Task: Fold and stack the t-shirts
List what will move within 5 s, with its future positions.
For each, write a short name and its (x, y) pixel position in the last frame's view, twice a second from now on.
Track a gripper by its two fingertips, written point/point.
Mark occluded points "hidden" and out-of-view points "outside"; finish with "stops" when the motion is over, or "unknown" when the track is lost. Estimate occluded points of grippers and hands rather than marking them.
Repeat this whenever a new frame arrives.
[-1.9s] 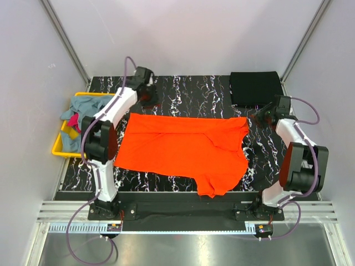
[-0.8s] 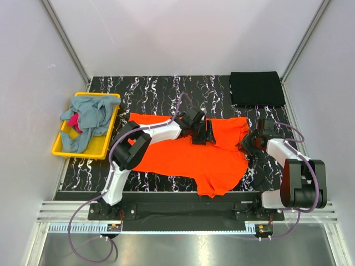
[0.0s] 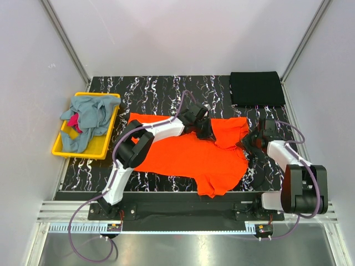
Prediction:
robot's left gripper: (216, 139)/(216, 139) (210, 140)/(210, 140) (207, 139)/(207, 139) (206, 140)/(206, 140) (206, 140)/(206, 140) (206, 136)/(206, 136) (203, 136)/(203, 136) (185, 132)/(191, 132) (142, 132)/(149, 131) (127, 132)/(131, 131) (131, 128)/(134, 128)
robot's right gripper: (237, 144)/(237, 144) (238, 143)/(238, 143) (239, 146)/(239, 146) (229, 150)/(232, 154) (229, 149)/(229, 149) (231, 147)/(231, 147) (231, 149)/(231, 149) (231, 150)/(234, 154) (232, 136)/(236, 140) (237, 130)/(241, 133) (239, 126)/(243, 129)

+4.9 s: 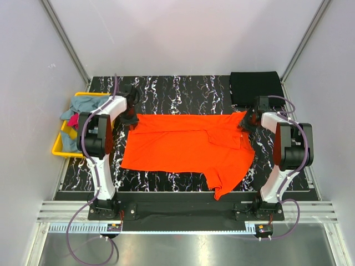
robot's left gripper: (130, 129)/(133, 128) (133, 125)/(135, 124) (133, 130)/(137, 129) (136, 131)/(136, 131) (133, 129)/(133, 129) (131, 129)/(132, 129) (138, 110)/(142, 109) (140, 120)/(144, 119) (138, 120)/(142, 119) (137, 120)/(142, 118) (135, 113)/(140, 111)
robot's right gripper: (238, 127)/(243, 130) (240, 125)/(244, 128) (240, 125)/(244, 128) (241, 125)/(245, 128) (242, 125)/(246, 128) (242, 125)/(246, 128) (243, 121)/(249, 126) (250, 117)/(256, 122) (249, 121)/(249, 122) (252, 124)/(252, 124) (253, 121)/(253, 122)

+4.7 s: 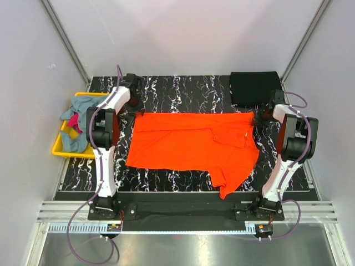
orange t-shirt: (197, 146) (197, 145) (198, 145) (198, 145) (198, 145) (198, 145) (198, 145) (198, 144) (198, 141) (197, 138) (197, 135)
robot's left gripper: (136, 117)/(142, 115) (138, 114)/(140, 113) (138, 112)/(143, 111) (136, 110)/(144, 108) (129, 146)/(135, 139) (128, 163)/(132, 157) (130, 162)/(134, 156) (130, 166)/(134, 160) (132, 163)/(132, 163) (136, 147)/(136, 147) (135, 139)/(135, 139)
robot's right gripper: (252, 123)/(253, 124) (253, 121)/(253, 122) (252, 117)/(256, 120) (244, 115)/(253, 123) (230, 130)/(239, 138) (221, 142)/(230, 147) (219, 173)/(228, 178) (221, 181)/(230, 186) (226, 179)/(226, 179) (228, 161)/(228, 161) (235, 142)/(235, 142)

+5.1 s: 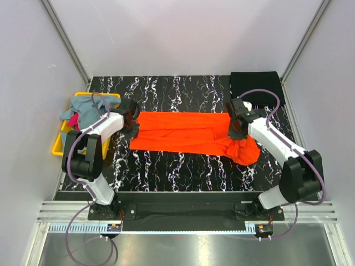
robot's left gripper: (135, 137)/(135, 137) (136, 131)/(136, 131) (135, 131)/(135, 131) (132, 126)/(133, 125) (149, 126)/(151, 125) (148, 136)/(150, 135) (146, 138)/(148, 137) (145, 138)/(147, 137) (145, 138)/(146, 137) (143, 138)/(147, 136) (147, 136)/(151, 134)
robot's right gripper: (234, 138)/(234, 138) (233, 131)/(233, 131) (233, 129)/(234, 129) (231, 127)/(232, 127) (227, 128)/(235, 132) (226, 142)/(234, 146) (234, 141)/(237, 142) (241, 131)/(241, 131) (242, 127)/(242, 127) (240, 131)/(249, 135) (247, 151)/(251, 160)

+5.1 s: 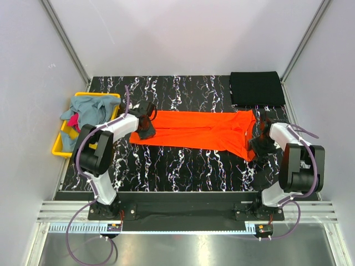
robot's left gripper: (147, 138)/(151, 136) (146, 138)/(151, 136) (143, 138)/(147, 136) (153, 127)/(162, 124) (199, 113)/(207, 113) (212, 116)/(219, 117) (218, 122)/(223, 123) (217, 124)/(223, 125) (217, 125)/(222, 125) (220, 125)/(220, 125) (217, 122)/(217, 122)
robot's right gripper: (249, 150)/(253, 160) (250, 152)/(253, 160) (257, 155)/(257, 155) (254, 139)/(260, 146) (236, 125)/(245, 129) (234, 126)/(242, 128) (234, 127)/(241, 129) (233, 126)/(242, 128) (234, 124)/(242, 125) (239, 125)/(239, 125) (238, 118)/(238, 118)

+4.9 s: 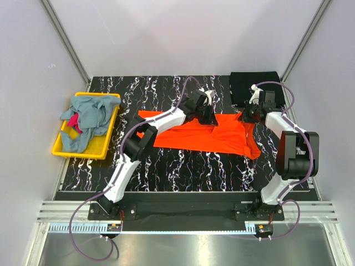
robot's left gripper: (217, 123)/(217, 123) (213, 122)/(213, 122) (210, 124)/(210, 124) (210, 123)/(210, 123) (209, 124)/(209, 124) (206, 124)/(207, 124) (197, 123)/(201, 122) (181, 128)/(185, 127) (176, 137)/(180, 136) (169, 141)/(172, 140) (166, 139)/(170, 139)
robot's right gripper: (239, 119)/(239, 119) (236, 114)/(236, 114) (232, 113)/(232, 113) (231, 111)/(231, 111) (232, 111)/(232, 111) (229, 111)/(230, 111) (228, 111)/(232, 111) (233, 129)/(233, 129) (237, 142)/(237, 142) (252, 149)/(252, 149) (253, 146)/(253, 146)

